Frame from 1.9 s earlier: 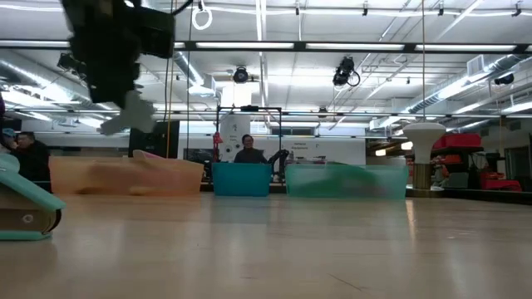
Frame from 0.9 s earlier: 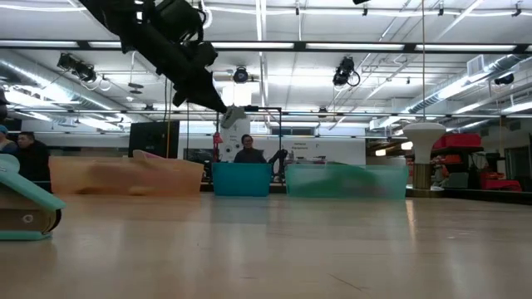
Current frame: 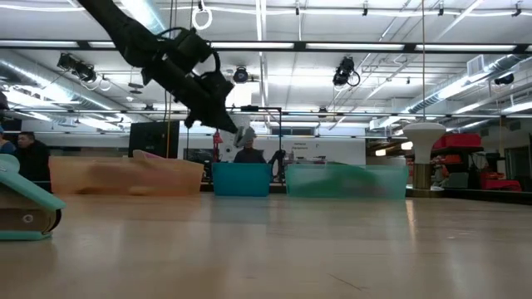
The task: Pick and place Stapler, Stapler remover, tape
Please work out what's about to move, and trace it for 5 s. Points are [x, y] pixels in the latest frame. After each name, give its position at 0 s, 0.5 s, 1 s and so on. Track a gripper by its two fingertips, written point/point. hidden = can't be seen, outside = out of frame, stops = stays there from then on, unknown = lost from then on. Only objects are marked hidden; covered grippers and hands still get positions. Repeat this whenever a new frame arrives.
robot's left gripper: [236, 129]/[236, 129] [237, 141]/[240, 139] [245, 117]/[252, 109] [239, 81]/[241, 68] [177, 47]/[162, 13] [102, 12]/outside [36, 40]/outside [34, 124]/[10, 68] [11, 194]/outside [6, 191]/outside [13, 168]/[5, 132]

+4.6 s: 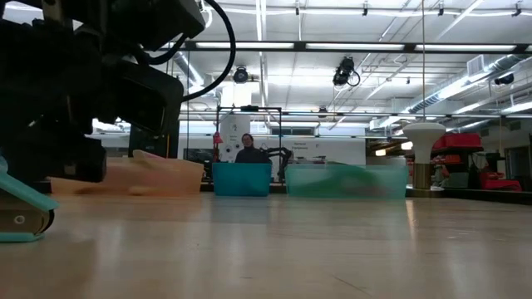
teal stapler: [14, 206] [14, 206] [14, 206] [14, 206] [9, 207] [2, 207] [15, 154] [150, 127] [284, 112] [254, 133] [238, 158]
robot's left gripper: [0, 188]/outside [9, 165]/[1, 130] outside [9, 171]/[2, 136] outside outside outside [204, 92]/[204, 92] [277, 98]/[277, 98] [251, 123]/[251, 123] [236, 136]/[238, 135]

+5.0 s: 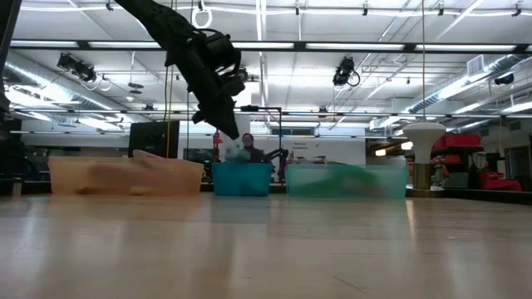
teal stapler: [238, 158] [248, 186] stops
robot's left gripper: [236, 136]/[238, 135] [234, 134]/[242, 129] [230, 85]/[234, 76] [193, 35]/[182, 10] [63, 5]/outside outside outside outside outside outside outside

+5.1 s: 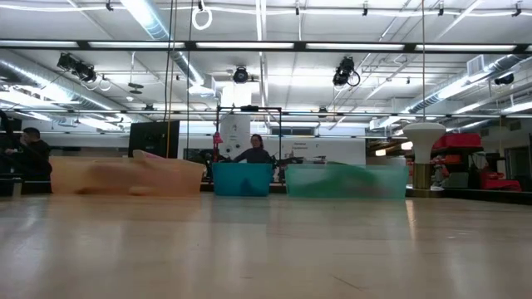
black staple remover: hidden hidden hidden hidden hidden hidden hidden hidden [125, 117] [228, 106] [254, 101]
robot's left gripper: outside outside outside outside outside outside outside outside [138, 105]/[138, 105] [237, 88]/[237, 88] [249, 91]/[249, 91]

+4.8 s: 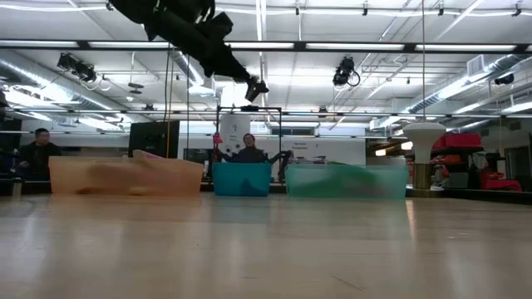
black staple remover: [255, 89] [252, 120] [249, 151] hidden hidden hidden hidden hidden hidden hidden hidden
robot's left gripper: [248, 75]/[248, 75] [257, 114]/[257, 114] [251, 127]/[252, 127] [254, 124]/[258, 123] [259, 96]/[262, 93] [261, 90]/[263, 88] stops
robot's right gripper: outside outside outside outside outside outside outside outside outside [416, 15]/[416, 15] [426, 16]/[426, 16]

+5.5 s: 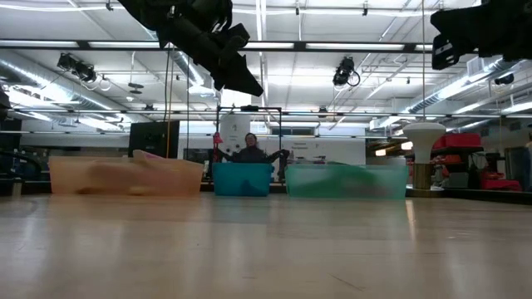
robot's left gripper: [260, 91]/[262, 90] [260, 91]/[262, 90] [260, 92]/[262, 90] [260, 91]/[262, 90] [261, 91]/[261, 90] [261, 90]/[261, 90] [272, 78]/[272, 78] [281, 52]/[281, 52] [270, 54]/[270, 54] [227, 57]/[227, 57] [184, 50]/[184, 50]
robot's right gripper: [435, 18]/[435, 18] [440, 23]/[440, 23] [435, 62]/[435, 62] [439, 90]/[439, 90] [435, 106]/[435, 106] [435, 107]/[432, 107] [435, 107]/[432, 107] stops

